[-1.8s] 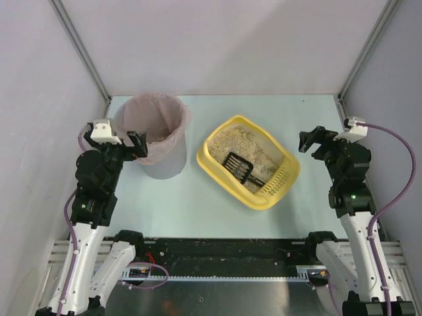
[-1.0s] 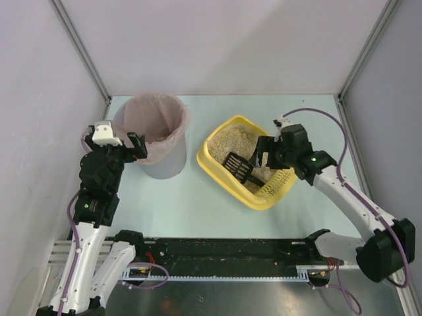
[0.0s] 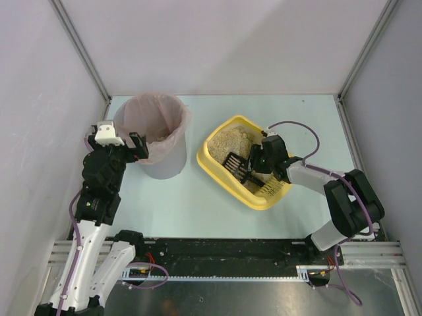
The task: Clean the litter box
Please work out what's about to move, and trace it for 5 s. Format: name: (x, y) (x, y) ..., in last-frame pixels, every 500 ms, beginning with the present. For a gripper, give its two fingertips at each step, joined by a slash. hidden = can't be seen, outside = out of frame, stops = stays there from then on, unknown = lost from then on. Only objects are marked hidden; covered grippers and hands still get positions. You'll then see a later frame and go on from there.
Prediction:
black slotted litter scoop: (242, 169) (243, 165) (243, 161) (241, 157) (237, 160) (234, 162) (235, 153) (239, 147) (247, 146) (247, 152) (247, 154)
robot's left gripper: (117, 137)/(143, 134) (117, 136)/(143, 134) (118, 136)/(144, 134) (124, 134)/(150, 135) (124, 134)/(151, 135) (124, 134)/(151, 135) (133, 133)/(159, 137) (164, 112)/(189, 123) (215, 120)/(231, 134) (231, 133)/(240, 141) (235, 141)/(235, 141)
robot's right gripper: (245, 166)/(254, 167) (252, 163)/(252, 163) (256, 156)/(256, 156) (254, 149)/(254, 149) (249, 156)/(249, 156) (245, 158)/(245, 158) (247, 146)/(247, 146) (251, 139)/(251, 139) (256, 139)/(256, 139) (257, 146)/(257, 146) (251, 149)/(264, 146)

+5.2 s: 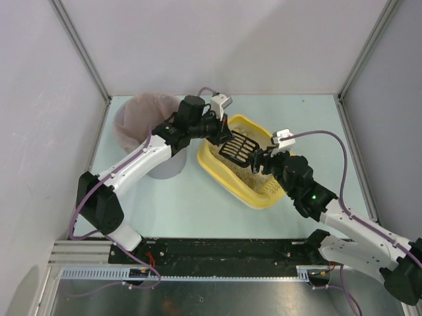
black slotted litter scoop: (247, 153) (245, 146) stops
yellow litter box: (249, 161) (249, 161) (249, 161) (249, 162) (249, 162) (248, 162) (247, 162) (249, 162) (250, 163) (253, 164) (256, 166)
robot's left gripper: (234, 137)/(234, 137) (232, 131)/(232, 131) (227, 128)/(227, 128) stops
robot's right gripper: (249, 153)/(266, 148) (232, 171)/(241, 165) (230, 179)/(237, 174) (227, 180)/(229, 178) (226, 180)/(228, 178) (223, 179)/(225, 177) (227, 180)/(229, 178) (227, 180)/(229, 178) (231, 182)/(233, 180) (233, 182)/(235, 181) (240, 187)/(254, 180)

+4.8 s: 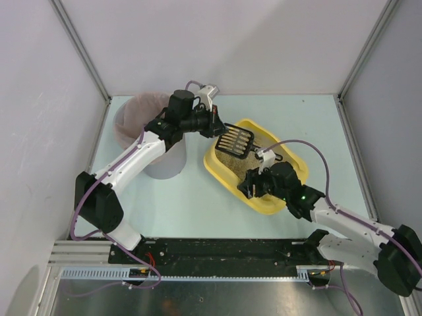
black slotted litter scoop: (244, 144) (243, 142) (243, 142) (243, 143) (246, 145) (257, 146) (269, 147) (276, 155) (273, 167) (268, 169) (264, 168)
robot's left gripper: (228, 130)/(228, 130) (227, 128)/(227, 128) (224, 125)/(224, 125) (225, 127)/(225, 127) (227, 129)/(227, 129) (226, 129)/(228, 129) (203, 108)/(219, 117) (117, 109)/(142, 107) (110, 127)/(131, 123) (125, 123)/(125, 123) (131, 120)/(131, 119)
robot's right gripper: (238, 186)/(249, 181) (250, 176)/(265, 171) (269, 157)/(284, 155) (268, 155)/(277, 152) (265, 156)/(270, 154) (266, 154)/(266, 154) (282, 150)/(283, 150) (290, 159)/(291, 160) (282, 169)/(284, 170) (275, 170)/(276, 171) (269, 170)/(270, 171)

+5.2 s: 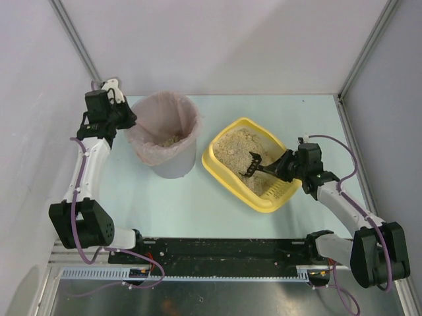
black slotted litter scoop: (261, 167) (259, 167) (257, 167) (257, 168) (256, 169) (253, 169) (251, 168) (253, 161) (256, 159) (258, 161) (255, 164)
robot's left gripper: (136, 117)/(137, 117) (141, 117)/(142, 117) (139, 118)/(150, 117) (137, 125)/(158, 124) (132, 124)/(155, 123) stops
robot's right gripper: (266, 169)/(267, 170) (263, 169)/(267, 172) (261, 166)/(277, 168) (255, 170)/(271, 162) (256, 178)/(270, 170) (256, 177)/(260, 174) (253, 177)/(257, 175) (256, 169)/(260, 168) (258, 167)/(263, 166) (260, 173)/(264, 171) (258, 175)/(262, 174)

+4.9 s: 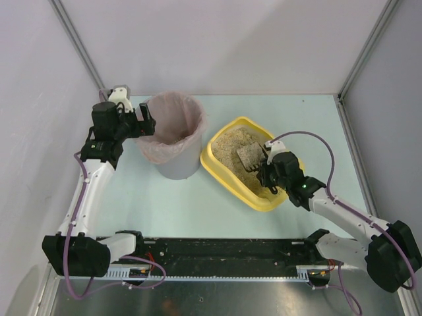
black slotted litter scoop: (255, 164) (256, 162) (257, 160) (256, 161) (255, 159) (254, 159) (254, 157) (256, 159) (257, 155) (259, 150) (259, 139)
robot's right gripper: (258, 175)/(263, 174) (260, 172)/(265, 171) (261, 170)/(265, 169) (263, 168)/(267, 167) (259, 171)/(263, 169) (259, 171)/(263, 169) (258, 168)/(262, 166) (259, 171)/(263, 169) (258, 170)/(262, 169) (262, 162)/(267, 160) (262, 152)/(267, 150)

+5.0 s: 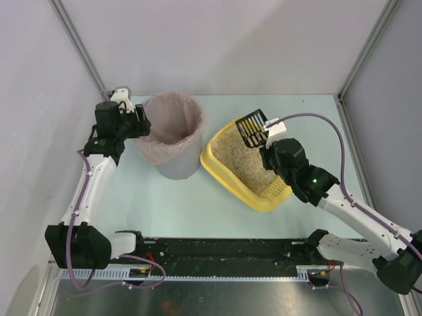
black slotted litter scoop: (258, 138) (235, 115) (201, 110) (186, 112) (186, 109) (190, 110) (209, 103) (252, 118) (273, 147) (269, 163) (262, 169)
robot's left gripper: (134, 124)/(149, 123) (139, 123)/(141, 122) (142, 121)/(145, 120) (143, 121)/(145, 120) (143, 121)/(145, 120) (143, 120)/(145, 120) (136, 123)/(158, 122) (132, 120)/(156, 120) (127, 108)/(152, 109) (123, 100)/(148, 100) (114, 106)/(139, 105)
robot's right gripper: (261, 150)/(266, 148) (238, 127)/(243, 125) (202, 113)/(205, 109) (200, 116)/(201, 111) (200, 104)/(199, 100) (197, 111)/(196, 108) (220, 106)/(224, 102) (260, 128)/(265, 125) (280, 158)/(285, 156) (274, 174)/(279, 173) (266, 177)/(270, 177)

